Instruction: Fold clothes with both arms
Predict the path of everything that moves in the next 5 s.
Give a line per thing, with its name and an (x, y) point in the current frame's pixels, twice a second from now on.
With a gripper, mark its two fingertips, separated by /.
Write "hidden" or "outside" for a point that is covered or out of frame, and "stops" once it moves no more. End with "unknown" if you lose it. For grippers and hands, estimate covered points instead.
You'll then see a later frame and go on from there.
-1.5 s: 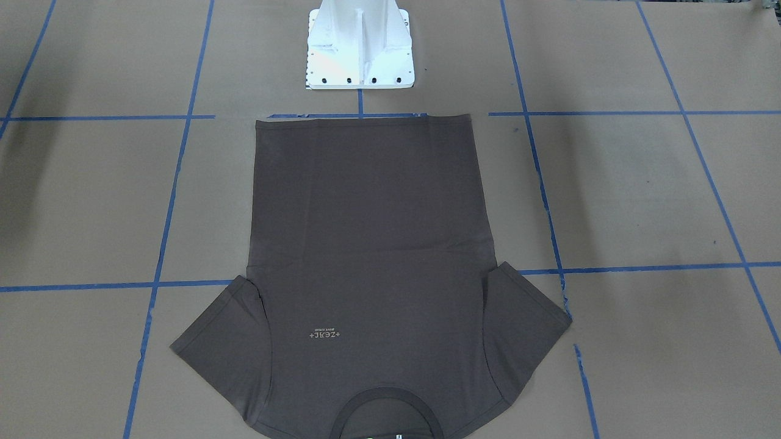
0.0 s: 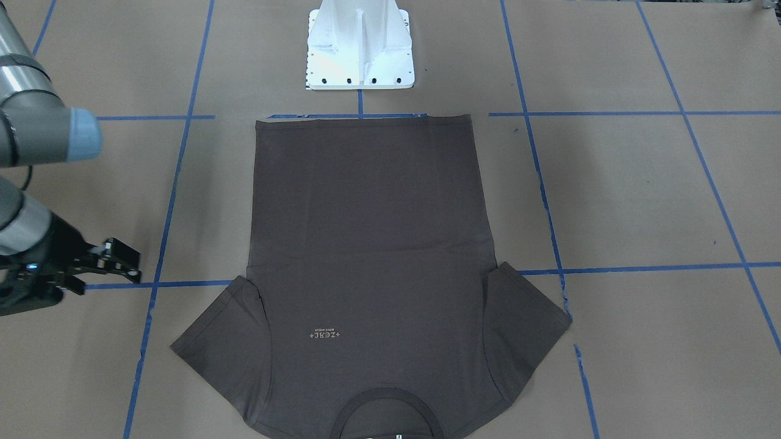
robot's left gripper: outside outside/(780, 195) outside/(780, 195) outside/(780, 196) outside/(780, 197) outside outside outside outside outside (767, 245)/(709, 234)
robot's right gripper: (135, 278)/(83, 289) (188, 323)/(139, 330) (200, 338)/(151, 343) (206, 338)/(160, 342) (203, 341)/(167, 344) (194, 347)/(191, 348) (215, 350)/(214, 350) (290, 344)/(290, 344) (312, 342)/(312, 342) (325, 338)/(311, 342) (350, 306)/(306, 313)

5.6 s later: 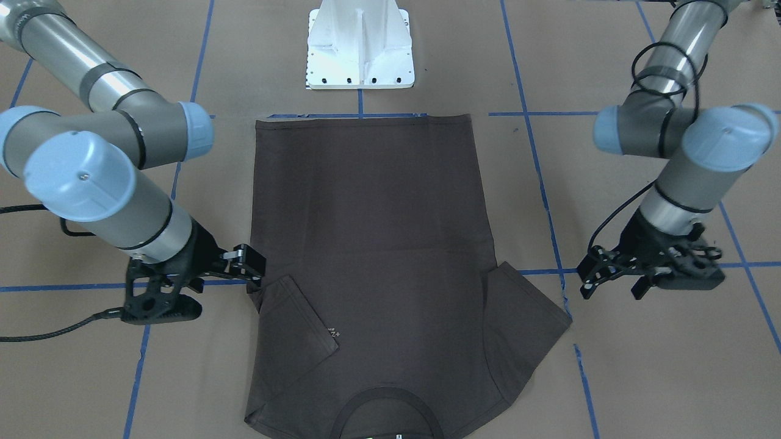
robot's left gripper: (634, 293)/(587, 292) (592, 312)/(550, 315) (583, 318)/(542, 322) (581, 319)/(542, 323) (574, 322)/(547, 324) (556, 323)/(553, 324) (523, 332)/(522, 332) (460, 328)/(459, 328) (432, 318)/(430, 318) (436, 311)/(407, 316) (475, 258)/(431, 259)
robot's right gripper: (261, 283)/(209, 288) (241, 281)/(188, 287) (240, 283)/(188, 288) (241, 283)/(189, 288) (242, 282)/(190, 288) (241, 282)/(189, 288) (239, 283)/(187, 288) (236, 283)/(184, 288) (234, 282)/(183, 287) (231, 278)/(180, 283) (245, 224)/(199, 224)

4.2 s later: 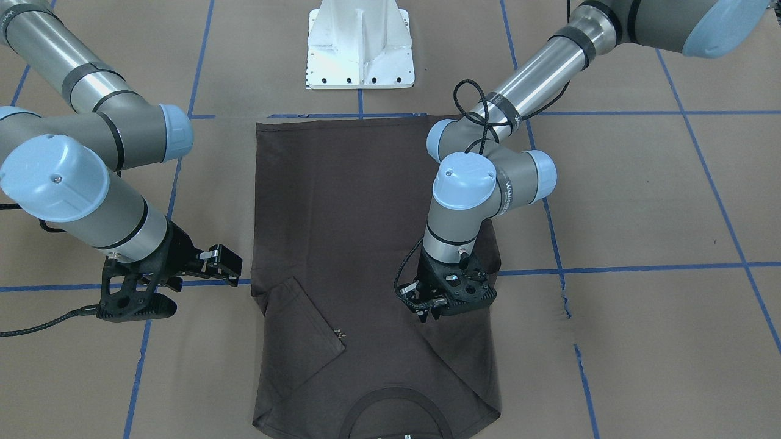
robot's left gripper: (430, 317)/(427, 318) (443, 299)/(403, 306) (491, 237)/(446, 235) (504, 207)/(458, 203) (504, 204)/(458, 200) (504, 203)/(457, 199) (503, 203)/(457, 198) (503, 203)/(456, 199) (504, 202)/(458, 199) (482, 180)/(440, 181) (475, 174)/(433, 176)
robot's right gripper: (234, 282)/(183, 287) (229, 269)/(179, 272) (253, 192)/(210, 191) (269, 135)/(231, 133) (276, 132)/(239, 129) (277, 130)/(242, 128) (269, 129)/(253, 128) (263, 127)/(262, 127) (264, 124)/(264, 124) (262, 122)/(261, 122) (267, 125)/(250, 124)

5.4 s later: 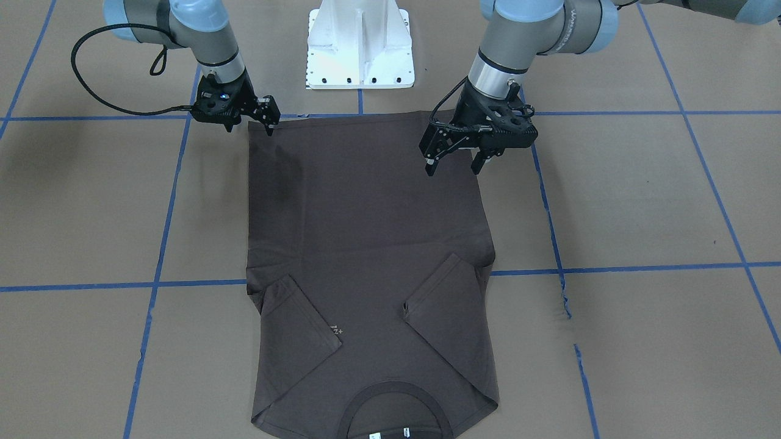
robot's left gripper: (472, 173)/(430, 174) (473, 174)/(431, 175) (474, 174)/(432, 175) (474, 174)/(432, 176) (456, 145)/(422, 153) (467, 110)/(439, 123) (471, 102)/(444, 117) (468, 101)/(443, 115) (461, 107)/(449, 114) (459, 108)/(450, 113) (455, 112)/(454, 112)
robot's right gripper: (269, 135)/(234, 132) (267, 139)/(233, 135) (256, 136)/(250, 135) (254, 133)/(254, 133) (258, 127)/(257, 127) stops

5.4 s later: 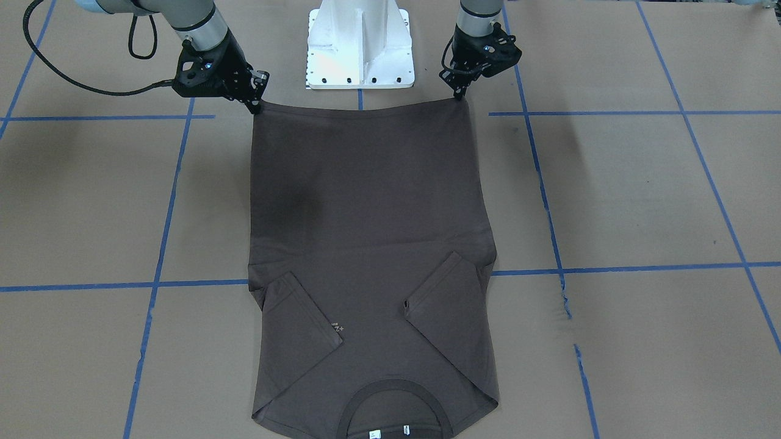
dark brown T-shirt: (371, 273) (370, 230) (369, 237) (368, 250) (367, 262) (369, 273) (370, 281) stops
robot's left gripper: (458, 100)/(457, 100) (459, 64)/(459, 64) (456, 52)/(456, 52) (471, 82)/(470, 82) (491, 147)/(491, 147) (509, 220)/(508, 220) (521, 258)/(521, 259) (517, 289)/(516, 289) (511, 294)/(510, 295) (519, 289)/(495, 297) (522, 272)/(481, 285)
robot's right gripper: (258, 113)/(257, 113) (254, 80)/(254, 80) (253, 62)/(253, 62) (244, 93)/(243, 93) (221, 162)/(220, 163) (229, 253)/(228, 253) (242, 314)/(241, 314) (230, 326)/(230, 326) (241, 321)/(240, 321) (246, 317)/(231, 315) (252, 271)/(208, 265)

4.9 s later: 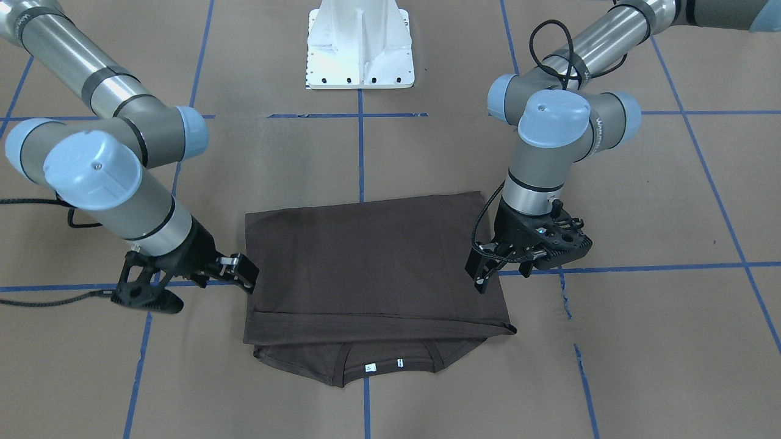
dark brown T-shirt: (372, 287) (372, 287) (372, 287) (372, 287) (372, 287) (360, 273) (317, 223) (287, 182) (283, 165) stops
robot's left gripper: (522, 276)/(481, 290) (526, 260)/(485, 273) (528, 259)/(487, 272) (533, 256)/(492, 269) (536, 254)/(495, 267) (536, 253)/(495, 266) (534, 249)/(492, 262) (516, 240)/(475, 251) (485, 211)/(444, 220) (432, 162)/(398, 173) (419, 150)/(389, 161)
robot's right gripper: (251, 292)/(209, 287) (267, 230)/(227, 224) (269, 226)/(231, 220) (264, 234)/(230, 228) (260, 231)/(246, 229) (257, 222)/(257, 222) (237, 158)/(236, 158) (221, 68)/(221, 68) (259, 58)/(239, 62) (264, 82)/(225, 91) (263, 95)/(224, 104)

